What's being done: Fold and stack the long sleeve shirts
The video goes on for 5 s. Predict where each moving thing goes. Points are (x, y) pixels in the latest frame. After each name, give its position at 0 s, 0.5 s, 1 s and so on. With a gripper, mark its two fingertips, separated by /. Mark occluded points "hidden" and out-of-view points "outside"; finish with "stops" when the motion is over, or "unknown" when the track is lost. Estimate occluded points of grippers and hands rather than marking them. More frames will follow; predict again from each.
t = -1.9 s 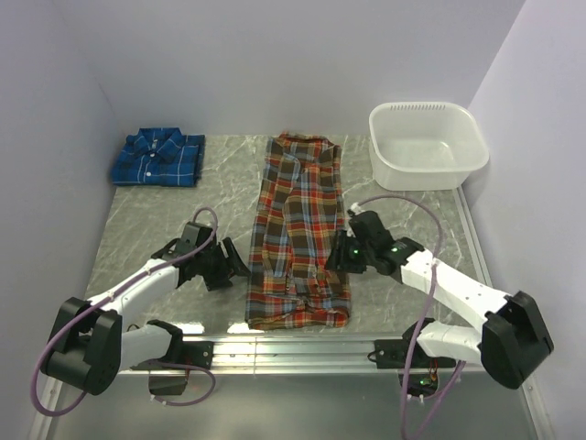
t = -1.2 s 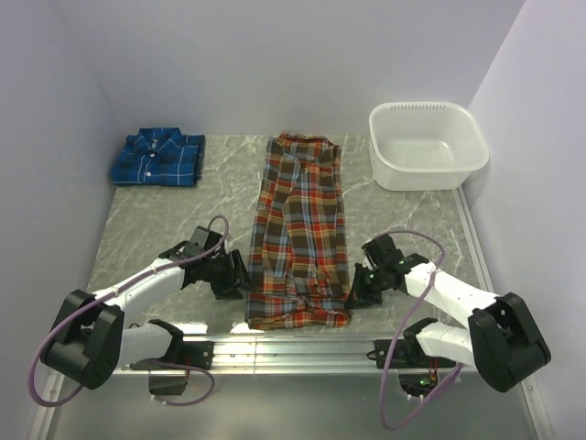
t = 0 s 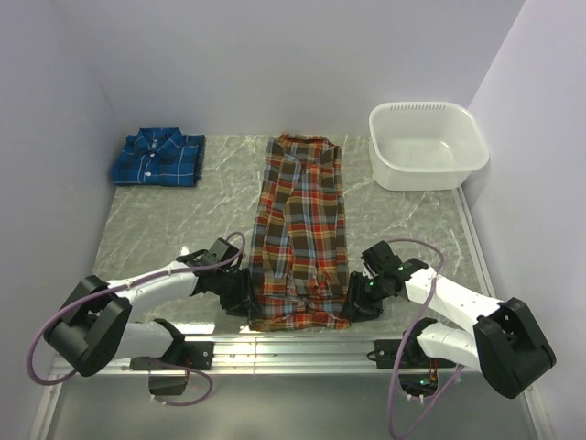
red and brown plaid shirt: (299, 236) (299, 236) (297, 214) (296, 198) (296, 190) stops
robot's left gripper: (251, 315)/(261, 311) (254, 310)/(254, 310) (257, 267)/(257, 267) (254, 214)/(254, 214) (259, 198)/(259, 198) (258, 188)/(258, 188) (254, 185)/(262, 182) (254, 163)/(276, 158) (281, 218)/(291, 218) (285, 227)/(296, 227) (277, 221)/(297, 220)
robot's right gripper: (340, 316)/(351, 320) (348, 314)/(348, 314) (343, 273)/(343, 273) (338, 224)/(338, 224) (332, 212)/(332, 212) (335, 204)/(335, 204) (336, 198)/(343, 200) (329, 172)/(339, 174) (302, 208)/(311, 209) (315, 180)/(323, 182) (320, 178)/(329, 179)

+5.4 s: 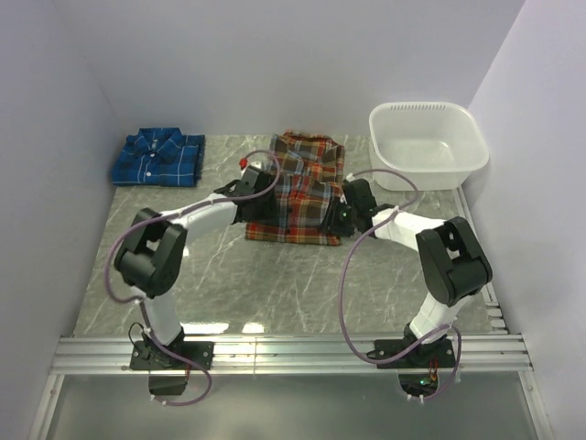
red and brown plaid shirt: (299, 192) (277, 215) (271, 224) stops
robot's left gripper: (258, 217)/(276, 214) (252, 264)/(270, 260) (238, 231)/(262, 224) (223, 214)/(245, 207) (220, 221)/(243, 213) (218, 208)/(234, 197) (214, 210)/(223, 203) (227, 190)/(234, 183) (226, 213)/(232, 206) (212, 197)/(224, 186) (234, 233)/(245, 224)
robot's right gripper: (320, 229)/(328, 232) (325, 242)/(333, 244) (308, 213)/(316, 215) (263, 204)/(269, 207) (264, 212)/(269, 216) (287, 193)/(291, 197) (290, 202)/(294, 206) (292, 194)/(297, 197) (298, 215)/(304, 218) (302, 209)/(308, 212) (303, 225)/(308, 228)

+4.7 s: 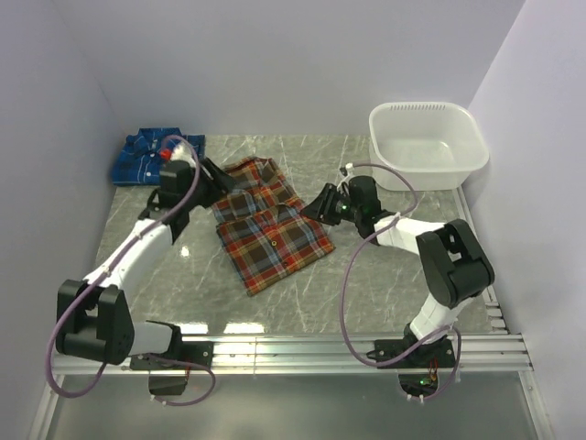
red and brown plaid shirt: (268, 225) (271, 222) (273, 221) (276, 219) (277, 217) stops
robot's left gripper: (224, 191)/(237, 182) (236, 232)/(246, 222) (239, 231)/(249, 222) (242, 227)/(252, 218) (244, 223)/(255, 214) (238, 218)/(252, 208) (266, 199)/(283, 192) (293, 247)/(308, 244) (293, 245)/(309, 241) (315, 194)/(331, 191) (306, 205)/(320, 201)
robot's right gripper: (301, 212)/(307, 215) (309, 223)/(313, 227) (274, 229)/(279, 230) (247, 271)/(251, 271) (258, 285)/(262, 283) (274, 273)/(279, 271) (306, 250)/(311, 251) (328, 244)/(332, 247) (346, 238)/(350, 242) (340, 232)/(344, 236) (339, 239)/(342, 243)

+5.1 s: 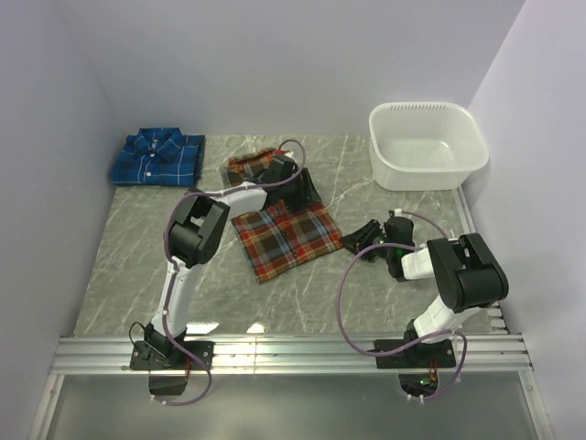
red and brown plaid shirt: (279, 215) (279, 215) (279, 215) (272, 221) (270, 233) (270, 234) (264, 235) stops
robot's left gripper: (306, 204)/(319, 200) (278, 179)/(300, 174) (234, 182)/(255, 178) (223, 204)/(242, 196) (207, 253)/(227, 237) (211, 254)/(227, 241) (202, 269)/(214, 253) (199, 235)/(223, 220) (295, 245)/(324, 255) (316, 265)/(337, 281) (326, 265)/(345, 280)
robot's right gripper: (341, 239)/(344, 244) (348, 236)/(354, 242) (309, 242)/(317, 247) (316, 228)/(323, 232) (319, 212)/(327, 215) (299, 234)/(307, 235) (303, 253)/(310, 255) (330, 220)/(340, 222) (366, 222)/(388, 234) (377, 228)/(398, 244) (372, 235)/(392, 251)

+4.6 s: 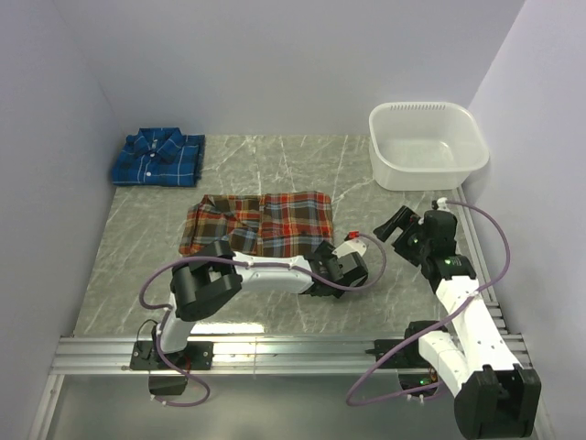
red and brown plaid shirt: (262, 235) (262, 235) (262, 235) (260, 234) (267, 239) (278, 239) (294, 230) (303, 220) (301, 222) (293, 227) (286, 231)
robot's left gripper: (316, 266)/(336, 281) (327, 265)/(345, 280) (329, 269)/(331, 270) (329, 259)/(329, 259) (336, 260)/(337, 260) (322, 253)/(346, 260) (239, 211)/(261, 204) (231, 243)/(245, 233) (251, 241)/(253, 240) (255, 251)/(256, 250) (256, 256)/(256, 256)
robot's right gripper: (376, 231)/(397, 247) (371, 235)/(391, 251) (365, 234)/(383, 250) (341, 234)/(354, 251) (318, 233)/(328, 247) (322, 241)/(323, 241) (338, 218)/(340, 219) (346, 200)/(348, 199) (344, 200)/(347, 199) (312, 202)/(314, 201) (285, 226)/(287, 224)

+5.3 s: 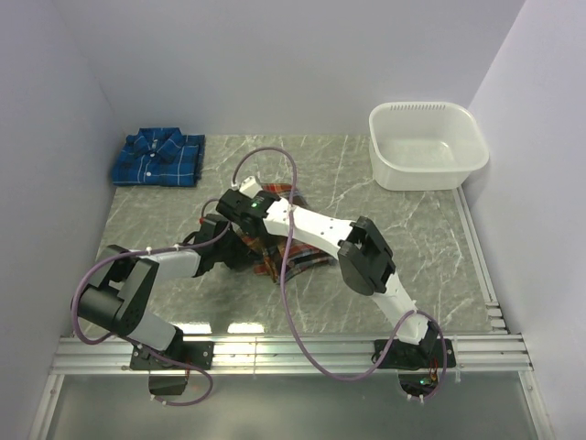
robot's left gripper: (259, 257)/(259, 257) (259, 258)/(259, 257) (257, 257)/(257, 256) (246, 258)/(256, 247) (243, 213)/(258, 200) (256, 208)/(268, 198) (246, 221)/(255, 209) (252, 210)/(266, 197) (269, 261)/(283, 250) (261, 235)/(275, 223) (246, 212)/(257, 198)
robot's right gripper: (280, 225)/(282, 224) (272, 236)/(285, 229) (266, 239)/(275, 236) (266, 251)/(270, 250) (287, 228)/(295, 229) (274, 256)/(280, 257) (275, 276)/(281, 277) (289, 242)/(295, 243) (301, 258)/(305, 261) (303, 239)/(308, 240) (278, 192)/(283, 196)

